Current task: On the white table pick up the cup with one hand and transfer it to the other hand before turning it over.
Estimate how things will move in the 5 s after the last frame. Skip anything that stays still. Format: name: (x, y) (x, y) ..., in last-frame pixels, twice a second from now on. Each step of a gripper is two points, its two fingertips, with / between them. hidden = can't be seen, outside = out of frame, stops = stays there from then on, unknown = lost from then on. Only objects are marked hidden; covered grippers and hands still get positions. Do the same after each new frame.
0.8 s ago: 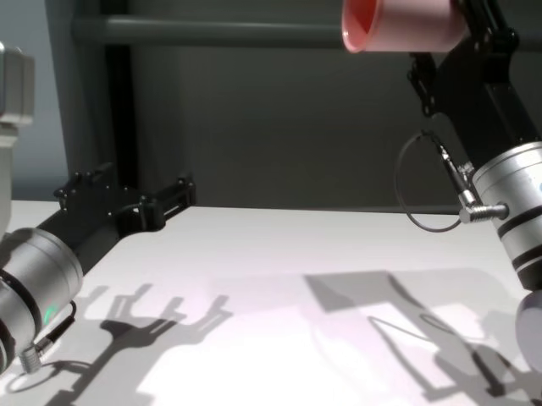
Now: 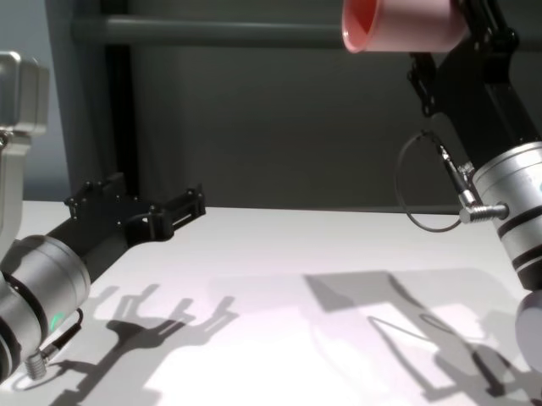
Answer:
pink plastic cup: (404, 16) (378, 23) (348, 70) (331, 119) (317, 165) (305, 200) (292, 225) (285, 244) (283, 260) (280, 264) (289, 282)
robot's right gripper: outside/(415, 35) outside/(391, 42) (363, 26)/(374, 71) (327, 78)/(364, 97) (294, 133)/(338, 131) (277, 173)/(321, 162) (265, 197)/(308, 186) (255, 217)/(299, 206) (252, 230)/(296, 218) (253, 235)/(299, 222) (254, 234)/(310, 220)

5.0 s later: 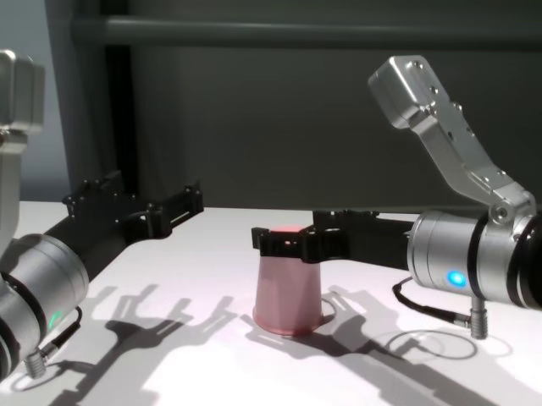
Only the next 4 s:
robot's right gripper: (254, 234)/(310, 220) (255, 219)/(313, 206) (273, 179)/(333, 168) (323, 151)/(386, 143) (374, 150)/(440, 144) (407, 159)/(475, 154) (432, 168)/(504, 164) (455, 179)/(530, 174) (467, 193)/outside

